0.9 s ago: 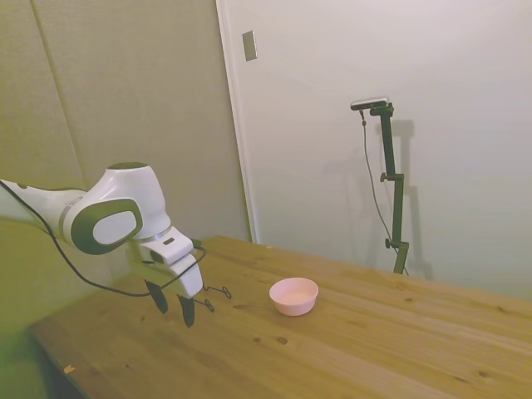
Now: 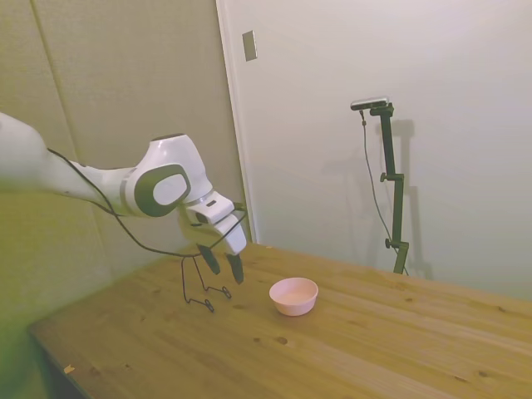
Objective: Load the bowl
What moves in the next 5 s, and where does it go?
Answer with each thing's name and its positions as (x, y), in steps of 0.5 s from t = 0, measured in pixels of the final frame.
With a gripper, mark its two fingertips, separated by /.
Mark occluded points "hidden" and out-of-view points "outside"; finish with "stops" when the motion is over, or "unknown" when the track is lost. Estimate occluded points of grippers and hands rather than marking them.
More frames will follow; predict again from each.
pink bowl: (293, 297) (293, 297) (293, 297) (293, 297) (293, 297) (295, 298) (294, 294) (267, 275) (228, 257) (217, 257) (207, 266)
gripper: (242, 280)/(221, 271) (271, 269)/(254, 262) (282, 287)/(266, 279) (293, 294)/(277, 286) (294, 294)/(280, 287) (289, 294)/(283, 291) (287, 289)/(286, 289) (259, 257)/(259, 257) (217, 244)/(217, 244) (203, 240)/(203, 240) (196, 250)/(196, 250)

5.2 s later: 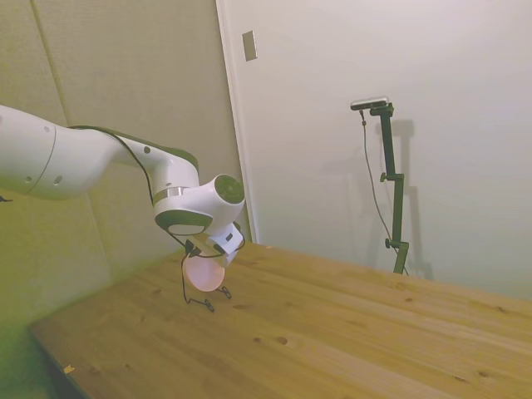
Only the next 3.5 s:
pink bowl: (204, 270) (199, 278) (204, 269) (206, 270) (204, 274) (202, 278) stops
gripper: (193, 254)/(193, 254) (188, 262)/(188, 262) (191, 256)/(191, 256) (194, 255)/(194, 255) (191, 260)/(191, 260) (189, 268)/(189, 268) (189, 271)/(182, 265) (199, 265)/(181, 251)

